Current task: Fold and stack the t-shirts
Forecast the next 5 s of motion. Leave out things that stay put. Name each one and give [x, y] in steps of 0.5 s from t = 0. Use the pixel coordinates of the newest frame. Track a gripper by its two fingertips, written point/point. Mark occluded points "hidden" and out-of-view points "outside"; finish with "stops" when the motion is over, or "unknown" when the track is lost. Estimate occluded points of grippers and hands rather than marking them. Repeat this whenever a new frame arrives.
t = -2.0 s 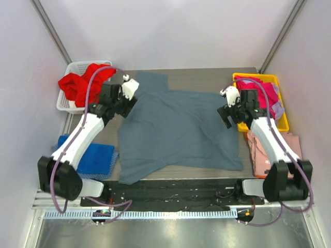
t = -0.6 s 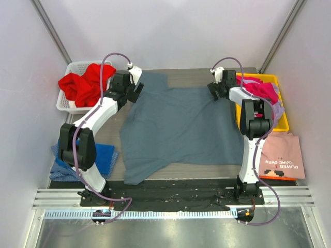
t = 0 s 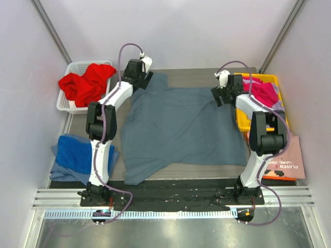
grey-blue t-shirt: [177, 127] [177, 127] [177, 126] [174, 124] [173, 123] stops
robot's left gripper: [129, 76]/[143, 82] [131, 78]/[143, 86] [127, 76]/[138, 85] [122, 72]/[132, 82] [121, 70]/[130, 81] [119, 68]/[125, 79] [108, 64]/[118, 75] [105, 74]/[117, 86] [108, 84]/[119, 96] [110, 82]/[121, 93] [107, 77]/[119, 86]
robot's right gripper: [219, 101]/[233, 94] [217, 97]/[233, 90] [220, 100]/[236, 92] [220, 102]/[236, 94] [219, 102]/[236, 94] [219, 104]/[235, 96] [213, 116]/[228, 107] [216, 128]/[230, 118] [216, 130]/[229, 120] [215, 132]/[229, 122] [215, 134]/[229, 124]

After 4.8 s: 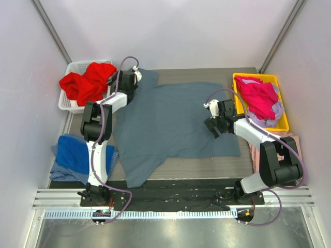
robot's left gripper: [110, 82]/[121, 91] [104, 70]/[119, 78] [123, 82]/[138, 88] [122, 89]/[136, 91] [123, 98]/[137, 100] [121, 96]/[135, 100] [122, 93]/[136, 98] [121, 91]/[134, 97] [123, 95]/[137, 101] [130, 97]/[143, 103] [128, 94]/[141, 100]

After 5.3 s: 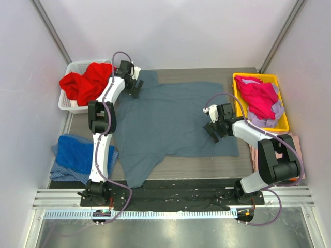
robot's left gripper: [122, 92]/[136, 97] [120, 89]/[134, 94] [123, 85]/[137, 91] [125, 72]/[139, 77] [128, 80]/[141, 86] [130, 75]/[141, 85] [129, 69]/[138, 80] [129, 67]/[138, 78] [121, 57]/[134, 68] [120, 108]/[133, 120] [123, 145]/[132, 159]
robot's right gripper: [215, 138]/[228, 129] [215, 138]/[228, 129] [215, 138]/[228, 129] [215, 139]/[228, 129] [215, 138]/[228, 129] [215, 138]/[228, 129] [216, 135]/[229, 125] [216, 134]/[229, 124] [216, 131]/[230, 121] [217, 128]/[231, 119] [222, 141]/[235, 130]

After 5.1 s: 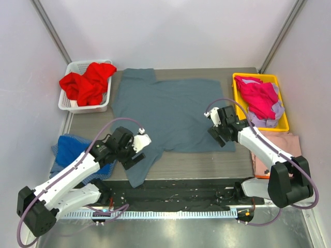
robot's left gripper: [126, 148]/[134, 162] [139, 165]/[140, 181] [141, 170]/[140, 184] [144, 173]/[143, 184] [144, 175]/[144, 179] [141, 172]/[140, 175] [139, 172]/[139, 173] [137, 170]/[137, 171] [137, 168]/[137, 168] [135, 168]/[135, 168] [134, 164]/[134, 165]
robot's right gripper: [222, 141]/[234, 131] [221, 143]/[233, 133] [222, 144]/[233, 133] [223, 144]/[234, 132] [224, 143]/[235, 132] [225, 150]/[234, 138] [229, 151]/[237, 141] [230, 158]/[237, 148] [228, 155]/[235, 146] [229, 153]/[233, 149] [232, 150]/[232, 150]

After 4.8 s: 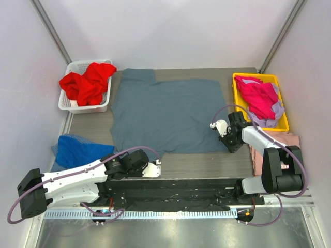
grey-blue t-shirt: [167, 118] [168, 116] [168, 114] [169, 111] [170, 109] [170, 108] stops
robot's left gripper: [135, 166]/[135, 167] [131, 160]/[132, 161] [132, 146]/[132, 147] [133, 124]/[133, 125] [133, 120]/[133, 121] [135, 110]/[135, 110] [135, 107]/[136, 108] [138, 101]/[138, 101] stops
robot's right gripper: [231, 151]/[232, 150] [234, 148]/[234, 148] [235, 135]/[235, 135] [233, 134]/[233, 134] [231, 124]/[231, 124] [230, 119]/[230, 119] [229, 118]/[229, 118] [229, 118]/[229, 118] [228, 116]/[228, 116] [228, 114]/[228, 113] [226, 116]/[230, 111]

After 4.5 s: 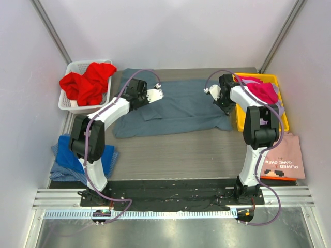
robot's left gripper: [138, 100]/[139, 101] [138, 99]/[138, 100] [138, 99]/[138, 99] [138, 98]/[138, 99] [137, 101]/[137, 101] [136, 100]/[137, 101] [136, 100]/[136, 101] [136, 100]/[136, 101] [136, 100]/[136, 100] [136, 98]/[136, 98] [136, 94]/[136, 94]
robot's right gripper: [228, 114]/[228, 114] [226, 116]/[230, 111] [227, 119]/[231, 114] [224, 117]/[229, 113] [220, 116]/[225, 112] [216, 113]/[222, 108] [214, 116]/[220, 111] [214, 118]/[218, 114] [215, 118]/[217, 117] [216, 115]/[216, 115] [214, 111]/[214, 111]

